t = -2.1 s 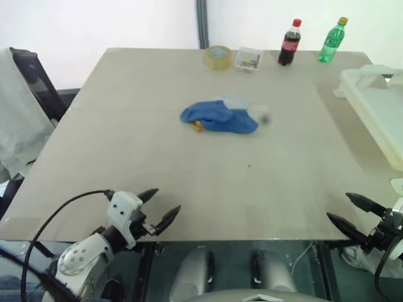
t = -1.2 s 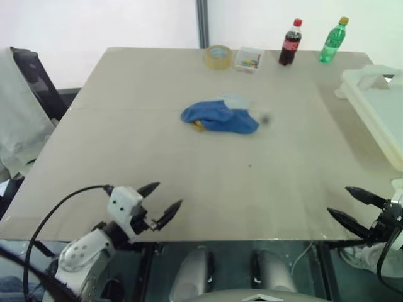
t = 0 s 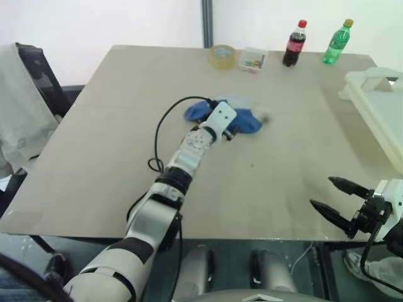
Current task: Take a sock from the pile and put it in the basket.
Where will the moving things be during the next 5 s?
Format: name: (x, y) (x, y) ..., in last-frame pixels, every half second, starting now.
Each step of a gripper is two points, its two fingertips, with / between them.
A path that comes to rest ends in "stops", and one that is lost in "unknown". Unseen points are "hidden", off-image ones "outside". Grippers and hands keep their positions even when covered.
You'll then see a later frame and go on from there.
blue sock: (208, 112) (208, 112) (223, 132) (243, 156) (246, 163) (245, 163) (250, 169) (259, 178) stops
left gripper: (220, 113)/(239, 126) (222, 113)/(229, 119) (244, 138)/(247, 142) (269, 168)/(272, 172) (259, 160)/(270, 173) (230, 147)/(242, 158) (223, 151)/(233, 163) (228, 168)/(239, 182) (232, 155)/(246, 169) (235, 125)/(250, 136) (242, 124)/(250, 131)
right gripper: (310, 199)/(327, 177) (310, 200)/(329, 178) (307, 200)/(327, 178) (303, 199)/(323, 177) (288, 192)/(306, 176) (269, 180)/(284, 171) (272, 180)/(280, 175) (286, 187)/(296, 180) (292, 186)/(307, 171) (292, 181)/(306, 163) (292, 180)/(307, 163)

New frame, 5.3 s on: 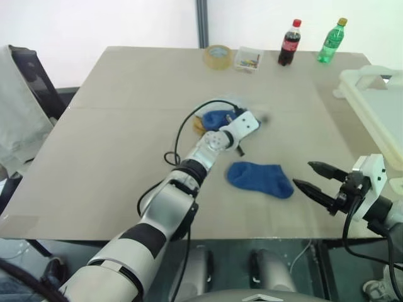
blue sock: (260, 179) (260, 179) (260, 179) (260, 179) (260, 179) (260, 179) (260, 179) (260, 179) (260, 180) (260, 181) (259, 187)
blue sock: (231, 121) (237, 129) (245, 139) (244, 143) (243, 143) (245, 144) (249, 145) (252, 145) (254, 146) (257, 147) (263, 155)
left gripper: (246, 123)/(251, 128) (248, 126)/(253, 131) (250, 130)/(257, 136) (224, 123)/(238, 133) (216, 129)/(227, 138) (220, 135)/(230, 144) (227, 141)/(237, 149) (232, 143)/(241, 149) (233, 143)/(238, 148) (233, 143)/(235, 146) (236, 147)/(237, 150)
right gripper: (292, 179)/(307, 163) (291, 173)/(307, 160) (289, 163)/(306, 156) (278, 157)/(292, 153) (268, 156)/(276, 153) (270, 155)/(276, 154) (274, 155)/(279, 154) (277, 155)/(281, 153) (282, 154)/(285, 152) (287, 152)/(290, 150) (296, 163)/(299, 161)

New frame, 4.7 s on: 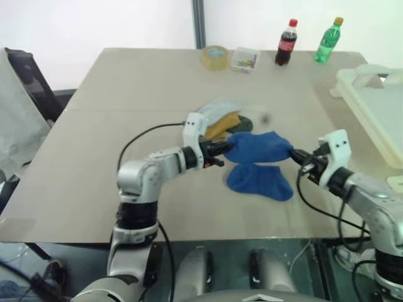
blue sock: (260, 181) (259, 189) (259, 189) (259, 189) (259, 189) (259, 187) (260, 179) (258, 176) (258, 176) (261, 176) (268, 174)
blue sock: (258, 147) (265, 161) (266, 176) (264, 184) (262, 184) (259, 183) (260, 176) (258, 173) (258, 173) (262, 173) (268, 172)
left gripper: (233, 143)/(234, 146) (237, 153)/(238, 156) (239, 177)/(240, 180) (239, 187)/(239, 190) (238, 188)/(239, 191) (234, 185)/(235, 188) (236, 176)/(238, 179) (230, 171)/(239, 174) (226, 168)/(243, 173) (237, 169)/(253, 177) (256, 173)/(264, 179)
right gripper: (288, 152)/(292, 150) (299, 169)/(301, 166) (298, 177)/(300, 174) (296, 185)/(298, 182) (291, 184)/(296, 180) (285, 188)/(298, 180) (270, 174)/(287, 165) (256, 168)/(274, 161) stops

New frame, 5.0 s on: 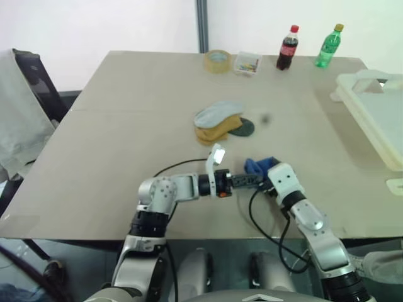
blue sock: (268, 174) (264, 174) (261, 174) (260, 174) (260, 174) (266, 172) (272, 171) (277, 170) stops
blue sock: (268, 172) (264, 172) (261, 172) (260, 173) (260, 173) (266, 170) (272, 170) (277, 168) stops
left gripper: (256, 173)/(264, 179) (257, 166)/(265, 163) (256, 159)/(265, 151) (247, 163)/(258, 166) (243, 172)/(250, 168) (250, 162)/(253, 157) (259, 159)/(262, 154) (269, 151)/(273, 144) (277, 154)/(284, 146) (277, 154)/(284, 146) (272, 156)/(281, 152)
right gripper: (256, 167)/(273, 159) (255, 167)/(272, 158) (254, 167)/(271, 158) (254, 166)/(271, 157) (253, 165)/(269, 156) (256, 164)/(271, 154) (275, 161)/(292, 149) (297, 158)/(317, 152) (288, 160)/(313, 155) (280, 173)/(296, 171) (277, 173)/(283, 172)

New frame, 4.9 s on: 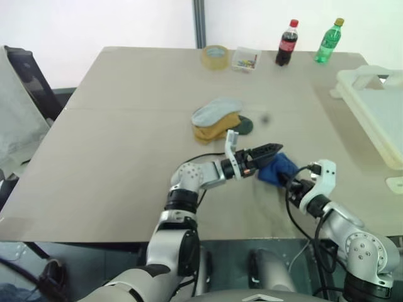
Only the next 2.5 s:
blue sock: (278, 171) (287, 164) (339, 136) (394, 113) (399, 123) (396, 121)
blue sock: (278, 169) (287, 162) (339, 135) (394, 112) (399, 122) (396, 120)
left gripper: (276, 154)/(283, 145) (262, 157)/(277, 170) (267, 144)/(281, 172) (275, 133)/(289, 162) (259, 132)/(274, 159) (215, 143)/(232, 163)
right gripper: (278, 174)/(285, 173) (288, 168)/(293, 167) (346, 144)/(349, 142) (402, 116)/(402, 113) outside (361, 110)/(384, 113)

